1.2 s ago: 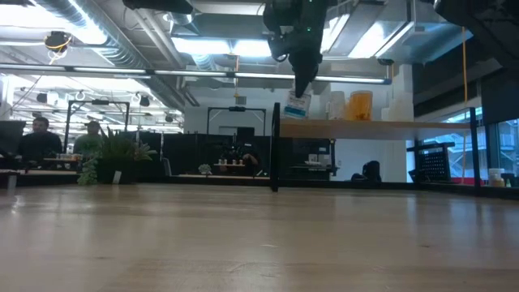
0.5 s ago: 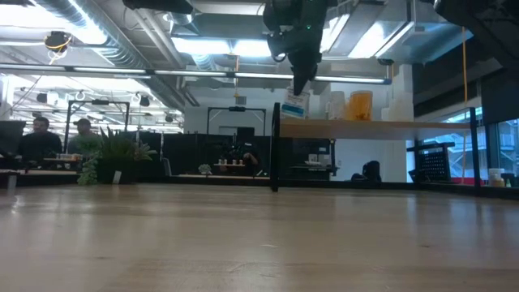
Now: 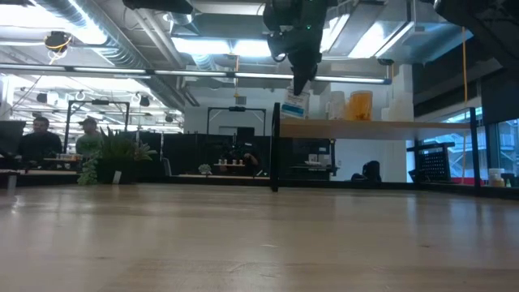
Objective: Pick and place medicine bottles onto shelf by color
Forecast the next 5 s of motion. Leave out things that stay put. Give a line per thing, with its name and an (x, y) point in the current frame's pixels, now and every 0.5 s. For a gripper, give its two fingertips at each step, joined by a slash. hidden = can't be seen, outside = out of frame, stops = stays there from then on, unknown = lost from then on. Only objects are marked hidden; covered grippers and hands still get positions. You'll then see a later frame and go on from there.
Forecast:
robot's left gripper: (192, 10)/outside (192, 10)/outside (192, 10)/outside (192, 10)/outside (195, 5)/outside outside outside outside outside outside outside
robot's right gripper: (296, 89)/(297, 93) (299, 90)/(300, 94) (298, 85)/(300, 91) (303, 50)/(304, 55) outside outside outside outside outside outside outside

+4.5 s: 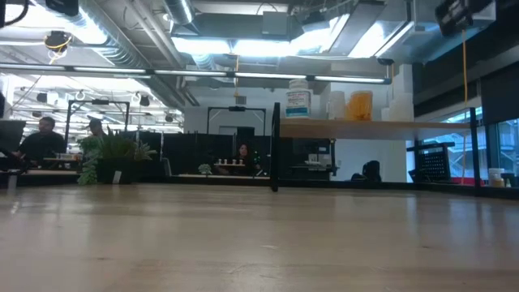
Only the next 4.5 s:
robot's right gripper: outside outside (461, 46)/(461, 46) (468, 59)/(466, 60) stops

